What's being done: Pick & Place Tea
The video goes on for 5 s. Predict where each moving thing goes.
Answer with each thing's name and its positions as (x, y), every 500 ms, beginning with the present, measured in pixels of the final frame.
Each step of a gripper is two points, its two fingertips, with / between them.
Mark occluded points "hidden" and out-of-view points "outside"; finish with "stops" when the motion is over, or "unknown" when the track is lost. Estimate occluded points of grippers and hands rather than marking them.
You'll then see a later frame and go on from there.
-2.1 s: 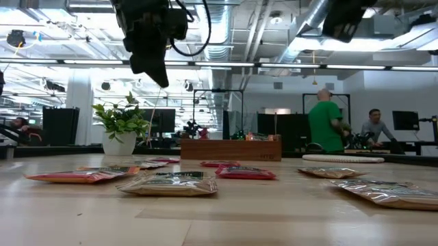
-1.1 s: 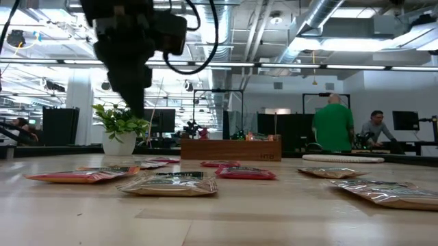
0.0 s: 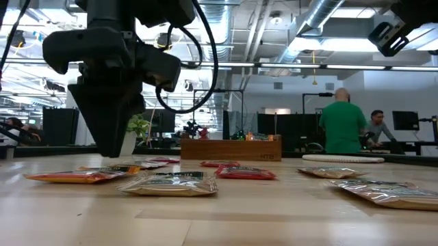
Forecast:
orange tea packet: (83, 176) (83, 176) (82, 176) (98, 163) (147, 120) (205, 74) (260, 57) (265, 63) (264, 66) stops
robot's left gripper: (113, 156)/(107, 154) (116, 157)/(109, 155) (112, 172)/(105, 172) (108, 174)/(105, 174) (103, 147)/(103, 147) (201, 44)/(201, 44) (257, 43)/(257, 43) (253, 53)/(253, 53) (252, 55)/(252, 55) (254, 54)/(254, 54) (256, 52)/(256, 52)
robot's right gripper: outside outside outside outside outside (365, 11)/(364, 12) (313, 31)/(311, 38) (277, 39)/(276, 44) (263, 50)/(263, 53) stops

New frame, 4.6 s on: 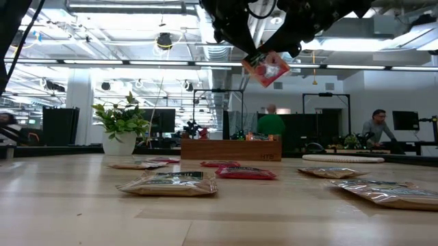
orange tea packet: (266, 67) (267, 67) (267, 67) (269, 75) (258, 95) (252, 116) (256, 129) (259, 130) (260, 130) (260, 132) (259, 134)
robot's left gripper: (255, 53)/(255, 53) (256, 52)/(256, 52) (258, 50)/(258, 50) (237, 62)/(240, 61) (189, 100)/(190, 102) (172, 88)/(173, 87) (162, 85)/(164, 84) (160, 89)/(162, 87) (163, 87)/(165, 85) stops
robot's right gripper: (264, 49)/(263, 52) (264, 51)/(264, 51) (265, 52)/(265, 52) (266, 60)/(266, 60) (261, 74)/(261, 74) (254, 111)/(254, 111) (260, 121)/(260, 121) stops

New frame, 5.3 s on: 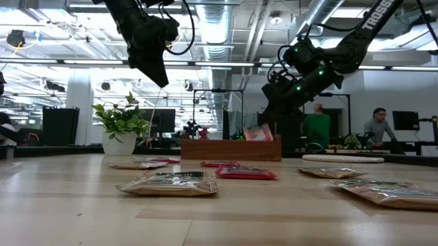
robot's right gripper: (258, 122)/(260, 123) (256, 118)/(259, 119) (263, 117)/(263, 118) (336, 89)/(336, 89) (432, 92)/(431, 93) outside outside outside outside outside outside

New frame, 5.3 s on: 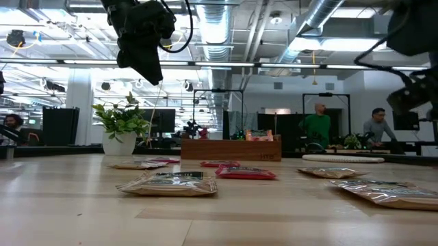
red tea packet: hidden (422, 146) (348, 99) (298, 79) (268, 71) (257, 68) (247, 66) (246, 65) (244, 65) (246, 64) (243, 71)
robot's left gripper: (158, 84)/(161, 80) (168, 74)/(171, 67) (190, 58)/(193, 49) (222, 35)/(224, 25) (240, 37)/(243, 30) (239, 39)/(242, 33) (238, 42)/(241, 35) (241, 49)/(244, 42) (242, 45)/(244, 41) (242, 46)/(242, 46) (239, 52)/(239, 52)
robot's right gripper: outside outside (361, 82)/(361, 83) (311, 65)/(311, 65) (276, 62)/(276, 62) (265, 56)/(265, 56) (265, 56)/(265, 56) (264, 56)/(264, 56) (262, 55)/(262, 55) (261, 55)/(261, 55) (266, 50)/(266, 50)

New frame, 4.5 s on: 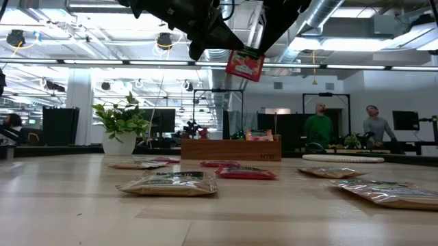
red tea packet: (246, 64) (243, 71) (236, 87) (232, 124) (234, 135) (235, 138) (235, 139) (234, 140) stops
robot's left gripper: (242, 46)/(242, 46) (239, 52)/(239, 52) (233, 72)/(233, 72) (230, 109)/(230, 109) (229, 120)/(229, 120) (230, 125)/(230, 125) (231, 124)/(231, 124) (231, 125)/(232, 124) (227, 105)/(230, 102) (172, 114)/(175, 112) (164, 145)/(165, 145)
robot's right gripper: (261, 55)/(261, 55) (266, 50)/(266, 50) (303, 40)/(302, 42) (307, 43)/(306, 45) (305, 43)/(305, 45) (303, 42)/(303, 44) (303, 42)/(302, 44) (303, 42)/(302, 44) (303, 42)/(302, 44) (300, 40)/(299, 42) (300, 39)/(299, 41)

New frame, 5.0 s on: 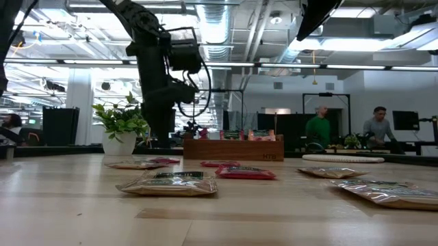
red tea packet: (163, 161) (163, 161) (162, 160) (163, 157) (173, 142) (193, 113) (214, 84) (227, 69) (230, 67) stops
robot's left gripper: (164, 145)/(165, 145) (165, 150)/(166, 150) (160, 164)/(160, 165) (161, 160)/(161, 160) (170, 128)/(170, 128) (204, 75)/(204, 75) (208, 70)/(209, 70) (219, 58)/(220, 58) stops
robot's right gripper: (300, 39)/(299, 41) (297, 38)/(297, 40) (297, 38)/(297, 40) (297, 38)/(297, 40) (288, 32)/(288, 35) (249, 42)/(248, 47) (231, 52)/(233, 62) (227, 46)/(228, 57) (226, 47)/(226, 53) stops

